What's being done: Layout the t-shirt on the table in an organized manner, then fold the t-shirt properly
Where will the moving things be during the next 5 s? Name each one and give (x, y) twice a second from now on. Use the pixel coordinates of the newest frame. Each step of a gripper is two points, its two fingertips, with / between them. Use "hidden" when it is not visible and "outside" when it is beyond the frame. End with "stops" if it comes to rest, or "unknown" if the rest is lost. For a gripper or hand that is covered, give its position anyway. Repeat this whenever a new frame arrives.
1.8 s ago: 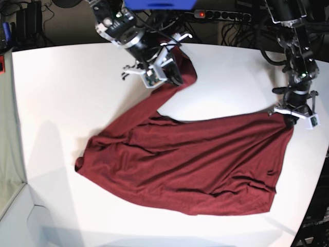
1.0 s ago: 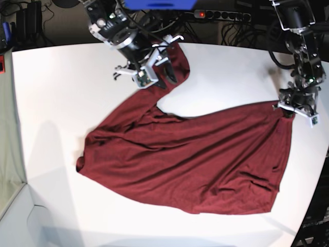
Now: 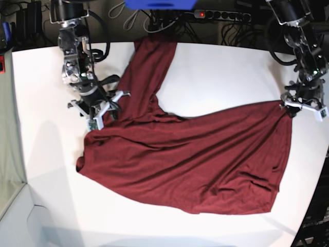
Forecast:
dark red long-sleeved t-shirt: (189, 149) (184, 140) (180, 132) (178, 129) (178, 129) (178, 129) (178, 129) (178, 129) (178, 129) (179, 129) (183, 127)
robot's left gripper: (303, 110)/(290, 117) (305, 117)/(291, 125) (299, 117)/(286, 125) (292, 116)/(278, 124) (239, 103)/(222, 105) (236, 98)/(218, 97) (246, 128)/(229, 130) (247, 122)/(231, 125) stops
robot's right gripper: (116, 120)/(104, 122) (105, 95)/(92, 98) (87, 82)/(75, 84) (87, 97)/(74, 98) (87, 97)/(74, 98) (89, 104)/(76, 105) (71, 154)/(58, 155) (74, 158)/(63, 160) (80, 143)/(71, 145) (72, 165)/(71, 165) (92, 124)/(90, 124)

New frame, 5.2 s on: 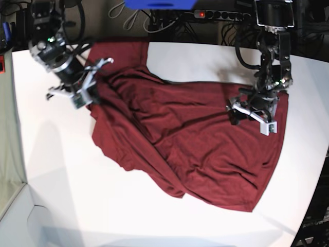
dark red long-sleeved t-shirt: (187, 126) (188, 123) (187, 122) (194, 118) (201, 113) (208, 109) (208, 108) stops
robot's left gripper: (247, 121)/(232, 124) (249, 125)/(233, 128) (259, 119)/(244, 124) (259, 116)/(244, 121) (285, 96)/(272, 102) (292, 108)/(277, 113) (289, 100)/(276, 107) (294, 94)/(281, 101) stops
robot's right gripper: (100, 103)/(99, 104) (108, 83)/(100, 91) (116, 162)/(107, 169) (153, 189)/(145, 192) (153, 164)/(146, 166) (165, 160)/(158, 162) (175, 178)/(167, 181) (187, 168)/(179, 171) (159, 167)/(151, 168) (163, 175)/(161, 175) (167, 166)/(167, 166)

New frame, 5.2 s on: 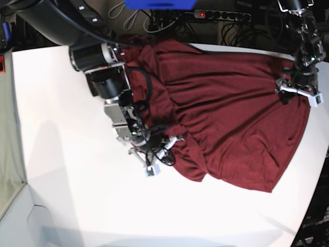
dark red long-sleeved t-shirt: (210, 107) (210, 107) (208, 107) (209, 107) (209, 106) (210, 105) (210, 104) (215, 101) (219, 98) stops
robot's left gripper: (294, 93)/(281, 100) (294, 93)/(282, 100) (294, 94)/(281, 100) (294, 94)/(281, 100) (294, 95)/(281, 102) (293, 95)/(280, 102) (293, 94)/(281, 101) (298, 91)/(285, 98) (305, 83)/(292, 89) (304, 81)/(292, 87) (307, 80)/(295, 86)
robot's right gripper: (171, 162)/(171, 162) (147, 165)/(146, 165) (125, 177)/(125, 177) (168, 169)/(154, 173) (164, 162)/(156, 164) (169, 154)/(169, 154) (146, 166)/(145, 166) (179, 168)/(169, 171) (191, 155)/(179, 160) (187, 148)/(175, 153) (174, 152)/(173, 152)

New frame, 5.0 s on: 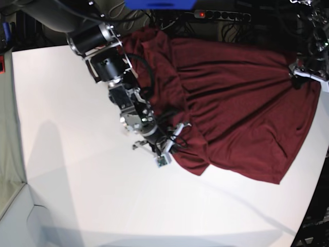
dark red long-sleeved t-shirt: (219, 97) (211, 97) (207, 97) (207, 97) (207, 97) (207, 97) (207, 97) (205, 99) (206, 100) stops
robot's left gripper: (307, 80)/(295, 86) (308, 83)/(296, 89) (306, 92)/(293, 97) (304, 116)/(291, 122) (297, 105)/(286, 113) (298, 102)/(287, 109) (299, 102)/(287, 109) (298, 102)/(287, 109) (299, 102)/(287, 109) (299, 102)/(287, 109) (305, 118)/(292, 124)
robot's right gripper: (174, 152)/(173, 152) (144, 174)/(143, 175) (153, 175)/(152, 176) (162, 139)/(161, 140) (170, 162)/(155, 170) (175, 168)/(162, 175) (161, 163)/(157, 165) (136, 219)/(135, 219) outside (225, 207)/(212, 219) (203, 199)/(188, 209)

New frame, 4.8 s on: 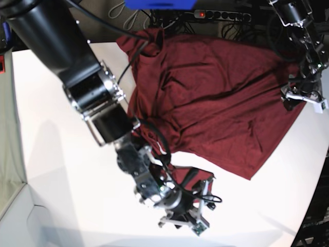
dark red long-sleeved t-shirt: (207, 101) (206, 102) (206, 103) (206, 104) (189, 108) (185, 109) (185, 109) (185, 109) (186, 108) (187, 107) (188, 106)
robot's left gripper: (299, 102)/(287, 109) (293, 150)/(279, 156) (250, 165)/(234, 167) (253, 161)/(239, 163) (262, 159)/(247, 162) (260, 170)/(245, 172) (228, 192)/(212, 193) (207, 179)/(191, 180) (221, 173)/(205, 174) (236, 160)/(221, 161) (236, 152)/(221, 152)
robot's right gripper: (214, 208)/(201, 219) (184, 151)/(177, 155) (153, 124)/(152, 124) (123, 126)/(122, 127) (99, 158)/(98, 159) (76, 189)/(75, 189) (105, 167)/(104, 167) (121, 124)/(120, 124) (120, 115)/(120, 115) (121, 107)/(120, 108) (123, 82)/(122, 82)

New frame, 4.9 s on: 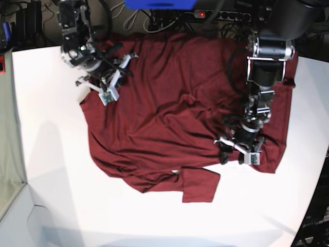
dark red long-sleeved t-shirt: (187, 107) (189, 103) (192, 103) (192, 103) (192, 103) (192, 103) (192, 103) (192, 103) (192, 102) stops
robot's left gripper: (237, 153)/(222, 154) (239, 148)/(223, 146) (226, 177)/(209, 178) (208, 179)/(193, 181) (205, 185)/(189, 187) (222, 171)/(207, 174) (240, 177)/(225, 182) (266, 132)/(250, 136) (269, 117)/(254, 120) (271, 118)/(256, 121) (271, 120)/(256, 124)
robot's right gripper: (123, 85)/(122, 86) (123, 76)/(122, 76) (125, 107)/(124, 107) (133, 109)/(133, 109) (133, 109)/(133, 109) (133, 108)/(133, 108) (133, 111)/(133, 111) (130, 149)/(129, 149) (126, 153)/(126, 153) (123, 127)/(123, 127) (115, 138)/(114, 139)

